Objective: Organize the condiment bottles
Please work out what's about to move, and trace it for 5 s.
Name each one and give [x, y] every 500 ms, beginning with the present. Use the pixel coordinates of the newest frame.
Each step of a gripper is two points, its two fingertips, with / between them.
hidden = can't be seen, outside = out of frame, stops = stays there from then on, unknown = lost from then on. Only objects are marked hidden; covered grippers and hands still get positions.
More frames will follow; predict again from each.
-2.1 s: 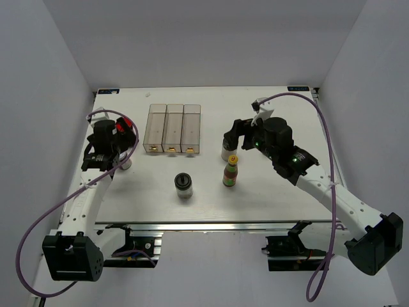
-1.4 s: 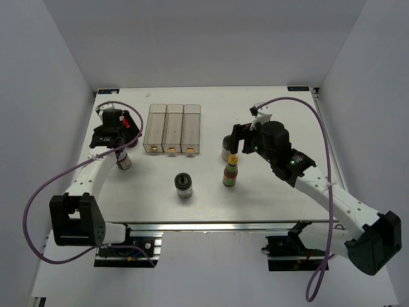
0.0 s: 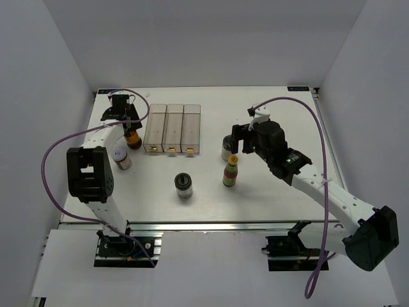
red-lidded sauce jar: [131, 135] [136, 118] [144, 89] [155, 103] [155, 106] [155, 109] [155, 113] stops
robot's left gripper: [121, 131]/[135, 126] [119, 114]/[135, 109] [134, 84]/[150, 82] [145, 97]/[160, 97] [145, 99]/[160, 98] [146, 104]/[161, 104] [144, 102]/[162, 101] [116, 115]/[137, 106] [108, 163]/[125, 148] [110, 164]/[125, 150] [114, 161]/[126, 152]

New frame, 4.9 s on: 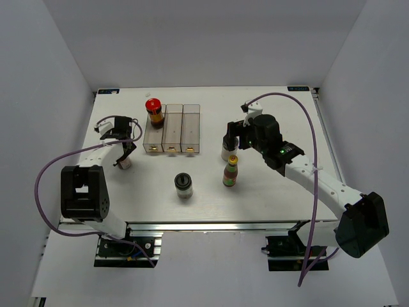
small white-lidded jar: [121, 158] [131, 147] [146, 131] [152, 132] [152, 136] [153, 137] hidden [152, 136] stops
robot's left gripper: [114, 161]/[125, 152] [122, 149]/[135, 140] [141, 125]/[155, 119] [144, 133]/[158, 128] [144, 132]/[160, 127] [153, 121]/[173, 118] [182, 155]/[202, 161] [186, 170]/[206, 177] [180, 173]/[200, 179] [174, 174]/[195, 179] [172, 171]/[194, 175]
robot's right gripper: [224, 137]/[243, 132] [224, 138]/[242, 132] [225, 136]/[244, 131] [226, 137]/[245, 132] [226, 137]/[245, 132] [227, 136]/[246, 130] [233, 146]/[252, 140] [236, 144]/[256, 139] stops

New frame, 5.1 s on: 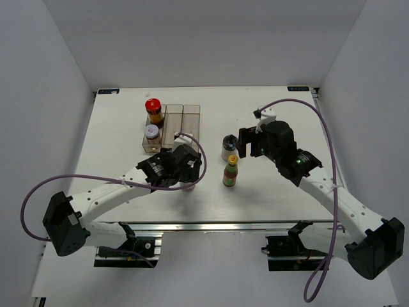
black-capped clear shaker: [188, 178] [188, 178] [187, 177] [188, 159] [180, 123] [172, 104] [175, 104] [175, 105] [174, 109] stops
robot's left gripper: [173, 169]/[194, 173] [176, 171]/[197, 175] [180, 173]/[195, 176] [181, 154]/[198, 157] [164, 109]/[180, 109] [164, 102]/[179, 102] [166, 101]/[180, 102] [167, 104]/[181, 104] [166, 113]/[180, 114] [166, 107]/[180, 108] [167, 108]/[182, 109]
robot's right gripper: [236, 144]/[256, 138] [237, 144]/[257, 139] [238, 145]/[257, 139] [238, 143]/[258, 138] [236, 132]/[256, 128] [241, 129]/[261, 126] [233, 133]/[252, 128] [231, 134]/[249, 129] stops

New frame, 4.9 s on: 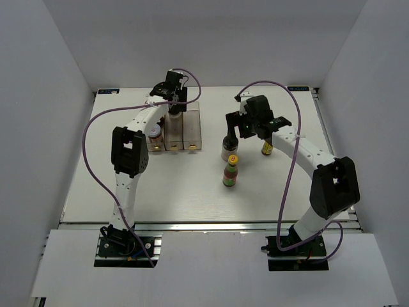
black-capped shaker with white contents: [229, 148] [229, 148] [229, 148] [229, 148] [225, 138] [198, 109] [173, 120] [173, 129] [173, 131] stops
robot's left gripper: [167, 108]/[182, 109] [166, 104]/[184, 106] [162, 94]/[182, 95] [146, 135]/[166, 132] [141, 142]/[162, 138] [131, 146]/[152, 138] [130, 149]/[151, 141] [131, 149]/[151, 141] [132, 150]/[152, 143] [133, 150]/[154, 143] [135, 147]/[156, 140]
robot's right gripper: [229, 135]/[246, 129] [228, 135]/[245, 129] [220, 139]/[236, 130] [223, 148]/[238, 140] [223, 147]/[236, 140] [194, 109]/[207, 101] [170, 121]/[181, 112] [169, 129]/[180, 121] [169, 134]/[179, 125] [166, 136]/[180, 124] [176, 114]/[193, 102]

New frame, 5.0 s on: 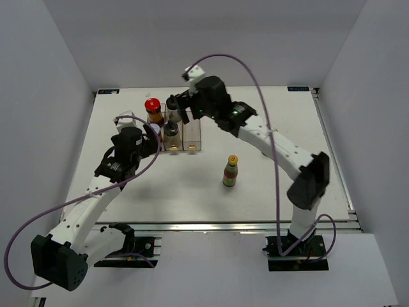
yellow-capped sauce bottle with green label: [231, 171] [231, 171] [231, 171] [231, 171] [232, 170] [220, 148] [201, 120] [192, 107] stops
robot's left gripper: [136, 147]/[156, 140] [144, 145]/[165, 141] [146, 145]/[166, 141] [147, 147]/[167, 143] [147, 147]/[167, 143] [147, 147]/[167, 143] [144, 147]/[165, 142] [143, 147]/[163, 143] stops
robot's right gripper: [180, 111]/[198, 100] [231, 143]/[250, 135] [226, 168]/[243, 156] [226, 169]/[237, 162] [227, 167]/[236, 162] [215, 141]/[224, 136] [194, 108]/[203, 104] [187, 100]/[196, 96] [184, 99]/[192, 95] [180, 94]/[196, 87] [189, 83]/[208, 76]

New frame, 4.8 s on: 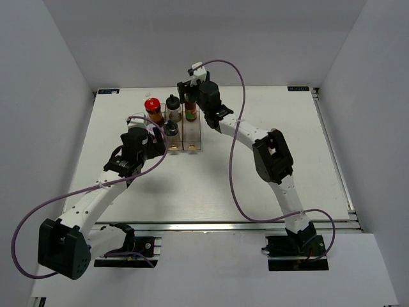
small yellow-labelled bottle: [270, 143] [270, 143] [270, 143] [270, 143] [270, 143] [253, 137] [220, 126] [195, 125] [192, 133] stops
robot's right gripper: [179, 88]/[196, 81] [224, 92]/[245, 89] [263, 135]/[283, 138] [262, 137]/[280, 139] [266, 138]/[277, 139] [263, 138]/[272, 139] [213, 120]/[222, 117] [189, 123]/[197, 119] [187, 133]/[195, 129] [182, 132]/[198, 124] [212, 112]/[232, 106]

